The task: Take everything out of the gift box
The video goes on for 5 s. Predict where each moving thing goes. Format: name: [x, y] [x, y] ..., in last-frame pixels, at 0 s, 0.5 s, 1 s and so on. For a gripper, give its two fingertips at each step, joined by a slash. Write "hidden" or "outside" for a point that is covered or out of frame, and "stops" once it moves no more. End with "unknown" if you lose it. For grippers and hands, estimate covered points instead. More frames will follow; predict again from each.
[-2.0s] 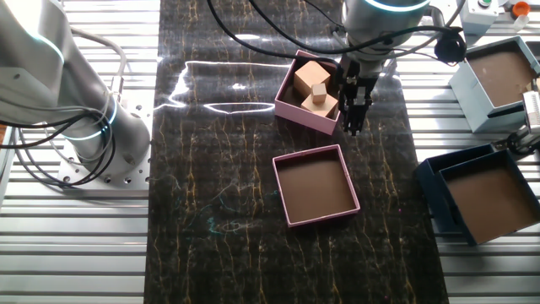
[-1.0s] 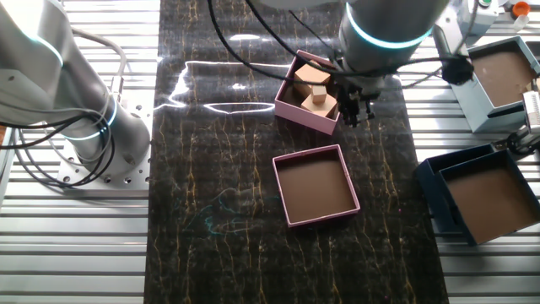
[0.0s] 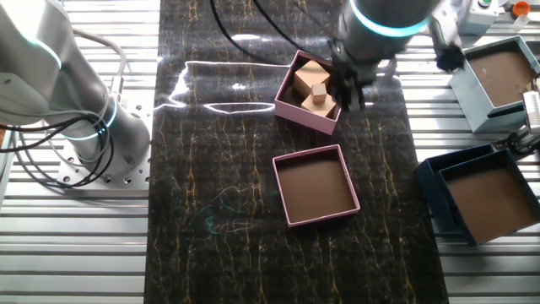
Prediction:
gripper: [335, 97]/[335, 97] [336, 91]/[336, 91] [335, 92]/[335, 92] [334, 92]/[334, 92] [334, 93]/[334, 93] [335, 91]/[335, 91] [321, 83]/[322, 87] [317, 81]/[322, 98] [313, 79]/[322, 106] [314, 88]/[319, 102] [313, 97]/[317, 107]

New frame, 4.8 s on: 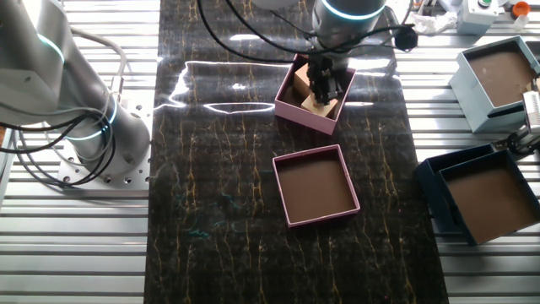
small wooden cube: [319, 95] [318, 115] [317, 128] [315, 137] [319, 138] [325, 139] stops
gripper: [314, 93]/[317, 103] [313, 108]/[318, 118] [310, 129]/[317, 138] [310, 134]/[318, 142] [310, 137]/[319, 144] [309, 130]/[324, 140] [306, 95]/[323, 111] [311, 68]/[323, 88] [307, 63]/[319, 82] stops

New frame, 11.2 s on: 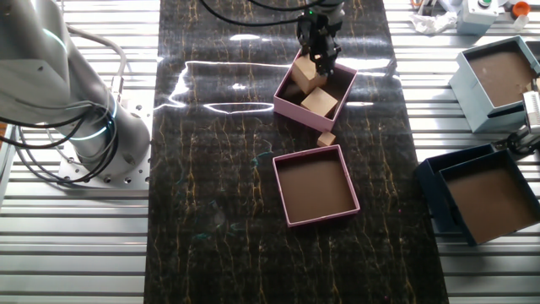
large wooden cube: [309, 74] [309, 77] [307, 80] [304, 88] [302, 108] [300, 119] [299, 128] stops
gripper: [306, 57]/[318, 76] [303, 57]/[317, 77] [306, 61]/[319, 81] [302, 71]/[317, 92] [297, 93]/[314, 114] [291, 109]/[309, 129] [293, 109]/[309, 129] [300, 92]/[305, 99] [311, 78]/[319, 88] [315, 81]/[325, 94] [313, 84]/[329, 102]

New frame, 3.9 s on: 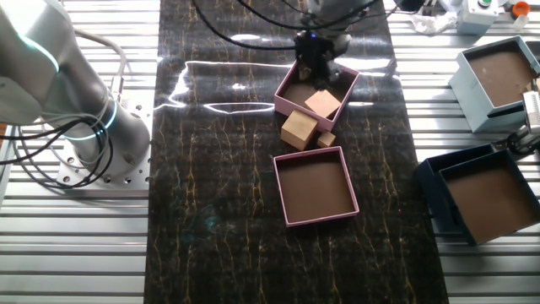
gripper: [308, 81]/[313, 88] [311, 78]/[321, 90] [314, 83]/[328, 100] [315, 86]/[331, 104] [314, 91]/[331, 109] [314, 94]/[331, 112] [312, 92]/[334, 116] [310, 94]/[332, 117] [310, 91]/[331, 114] [312, 93]/[328, 113] [311, 85]/[327, 104]

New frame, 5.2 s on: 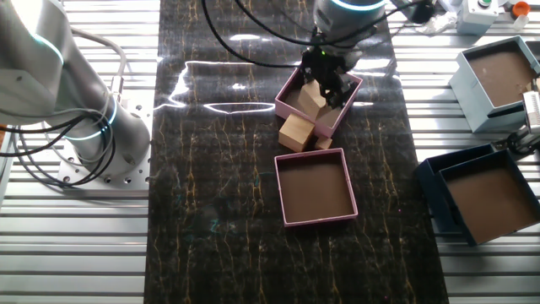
large wooden cube: [316, 101] [315, 103] [315, 106] [315, 109] [315, 112] [315, 115] [315, 118] [315, 121] [315, 124] [315, 127] [315, 129]
gripper: [310, 89]/[326, 108] [304, 96]/[321, 115] [294, 116]/[314, 133] [299, 124]/[319, 141] [297, 123]/[317, 140] [297, 123]/[317, 140] [297, 123]/[318, 140] [300, 121]/[321, 138] [305, 119]/[325, 136] stops

